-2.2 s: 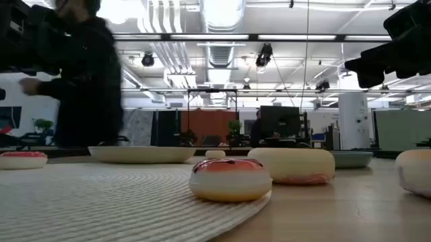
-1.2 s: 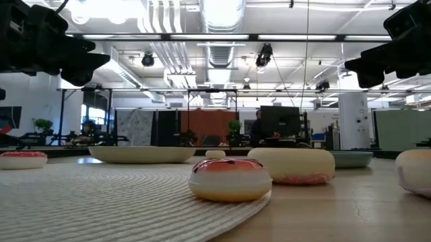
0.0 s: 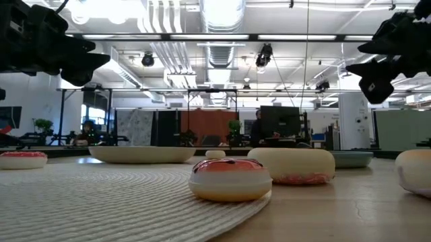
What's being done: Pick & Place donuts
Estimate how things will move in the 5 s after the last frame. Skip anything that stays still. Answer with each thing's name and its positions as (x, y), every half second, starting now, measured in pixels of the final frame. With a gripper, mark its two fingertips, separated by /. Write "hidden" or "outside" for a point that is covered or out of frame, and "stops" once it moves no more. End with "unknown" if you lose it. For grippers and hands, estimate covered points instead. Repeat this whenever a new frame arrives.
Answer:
robot's right gripper: (359, 52)/(348, 68) (338, 54)/(336, 71) (331, 33)/(329, 50) (298, 77)/(307, 88) (313, 109)/(321, 112) (396, 115)/(405, 118) outside outside outside outside (376, 99)/(376, 99)

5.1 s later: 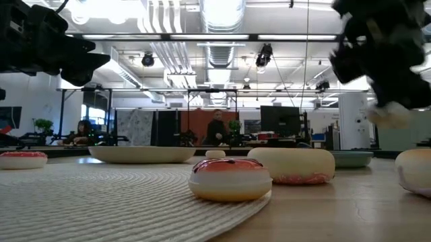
large cream donut: (389, 116) (394, 124) (398, 133) (402, 142) (319, 95) (286, 71) (273, 58) (270, 55) (266, 44) (263, 20) (261, 0)
robot's left gripper: (107, 63)/(95, 53) (107, 63)/(95, 54) (107, 63)/(95, 53) (107, 63)/(95, 54) (107, 63)/(95, 53) (112, 63)/(105, 55) (114, 56)/(111, 37) (122, 43)/(119, 24) (180, 29)/(177, 9) (233, 13)/outside (255, 15)/outside
robot's right gripper: (388, 113)/(388, 113) outside outside (401, 141)/(401, 141) (313, 91)/(313, 91) (272, 52)/(272, 52) (271, 55)/(271, 55) (265, 42)/(265, 42) (261, 41)/(261, 41) (257, 5)/(257, 5) outside

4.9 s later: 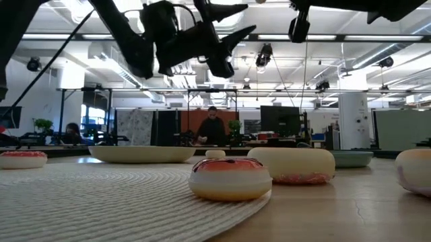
large cream donut: (261, 0) (260, 0) (260, 0) (260, 0) (262, 2) (269, 22) (274, 65) (279, 110) (283, 146) hidden hidden
robot's left gripper: (253, 23)/(247, 6) (260, 7)/outside (262, 6)/outside (262, 4)/outside (261, 2)/(261, 2) (268, 26)/(268, 26) (269, 84)/(269, 84) (288, 142)/(288, 142) (275, 146)/(281, 143) (267, 120)/(275, 117) (235, 121)/(241, 120)
robot's right gripper: outside outside outside outside (260, 6)/(260, 10) (289, 39)/(293, 53) (313, 43)/(321, 57) (313, 40)/(321, 53) (315, 42)/(322, 55) (316, 43)/(323, 56) (331, 74)/(342, 84)

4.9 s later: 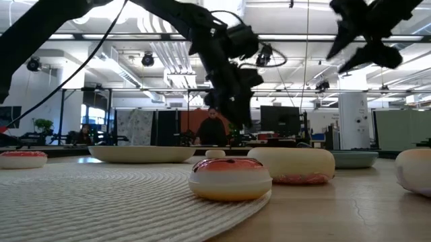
small yellow donut: hidden hidden hidden hidden hidden (251, 117) (240, 65) (237, 55) (236, 58) (249, 66) (273, 74)
robot's left gripper: (240, 127)/(247, 125) (217, 80)/(221, 77) (175, 79)/(182, 73) (167, 75)/(174, 68) (167, 75)/(174, 69) (173, 68)/(180, 62) (205, 54)/(210, 46) (219, 57)/(231, 50) (230, 58)/(242, 51) (231, 65)/(232, 65) (244, 81)/(244, 81)
robot's right gripper: (328, 63)/(338, 74) (307, 110)/(317, 116) (278, 133)/(286, 134) (275, 150)/(282, 149) (275, 158)/(281, 158) (244, 115)/(245, 115) (237, 56)/(237, 56) (233, 50)/(233, 50) (232, 51)/(232, 52) (235, 49)/(236, 58) (282, 43)/(290, 58)

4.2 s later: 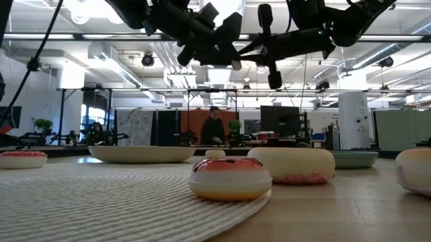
small yellow donut: (236, 61) (260, 70) (285, 78) (303, 95) (306, 125) hidden hidden hidden hidden hidden hidden
robot's left gripper: (230, 62)/(236, 59) (232, 73)/(232, 72) (264, 92)/(265, 92) (303, 89)/(304, 89) (301, 133)/(301, 133) (295, 138)/(297, 144) (238, 97)/(243, 98) (211, 130)/(218, 128) (205, 148)/(212, 146) (215, 150)/(217, 149) (229, 129)/(229, 129)
robot's right gripper: (233, 57)/(233, 57) (251, 43)/(255, 60) (289, 35)/(297, 50) (315, 42)/(326, 55) (323, 27)/(332, 42) (328, 24)/(336, 39) (330, 37)/(338, 51) (306, 63)/(315, 77) (293, 70)/(303, 84) (291, 69)/(301, 83) (292, 64)/(301, 79)

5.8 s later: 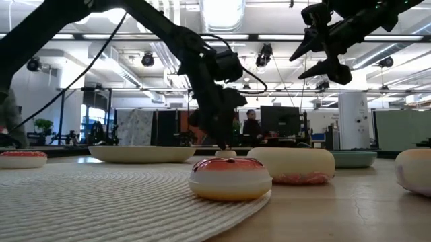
small beige donut: (226, 155) (225, 155) (231, 134) (250, 80) (243, 63) (249, 23) (249, 9) (247, 5) (244, 6) (240, 6) (237, 5)
robot's left gripper: (223, 146)/(229, 145) (216, 154)/(221, 154) (215, 162)/(215, 162) (247, 79)/(247, 79) (237, 61)/(237, 61) (245, 18)/(245, 18) (246, 1)/(246, 1) outside outside outside (223, 3)/(223, 3)
robot's right gripper: (290, 62)/(298, 77) (291, 65)/(300, 81) (291, 67)/(300, 82) (288, 51)/(294, 69) (280, 30)/(283, 49) (269, 28)/(273, 45) (252, 17)/(252, 31) (248, 8)/(246, 19) (250, 16)/(247, 30) outside/(245, 10) (245, 3)/(246, 14)

